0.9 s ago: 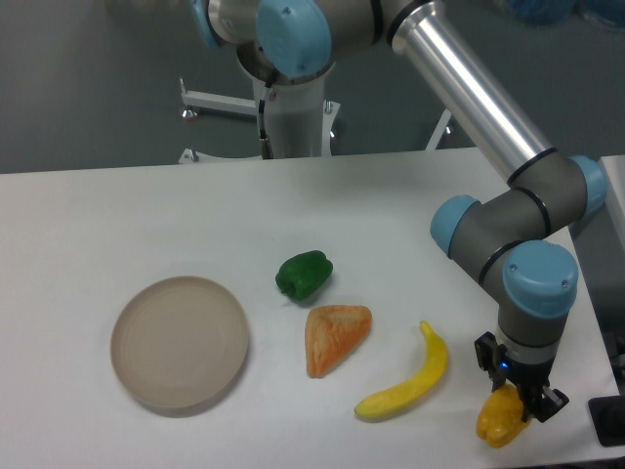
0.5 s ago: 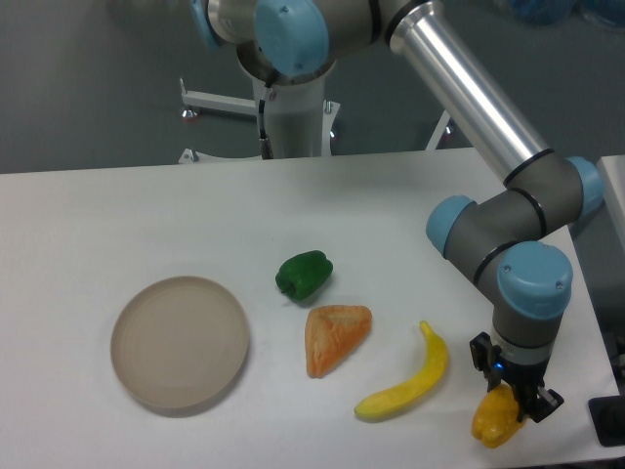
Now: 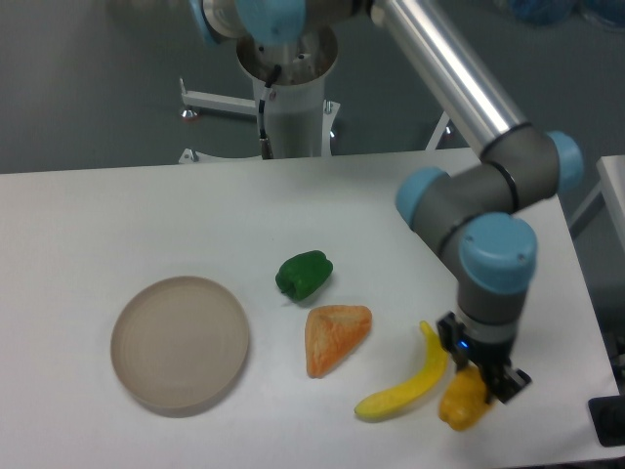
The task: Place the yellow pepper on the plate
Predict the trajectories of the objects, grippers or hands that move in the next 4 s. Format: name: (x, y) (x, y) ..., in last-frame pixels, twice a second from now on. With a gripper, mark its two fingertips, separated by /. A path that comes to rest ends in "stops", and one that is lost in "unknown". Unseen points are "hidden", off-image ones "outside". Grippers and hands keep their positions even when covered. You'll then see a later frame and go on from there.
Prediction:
yellow bell pepper: (466, 399) (364, 321) (242, 321) (196, 330) (173, 343) stops
gripper: (490, 397)/(470, 379) (385, 311)/(367, 295) (245, 299)/(225, 287) (193, 322)/(172, 314) (186, 328)/(165, 321) (198, 330)/(149, 313) (255, 329)/(203, 311) (363, 336)/(312, 311) (424, 343)/(374, 313)

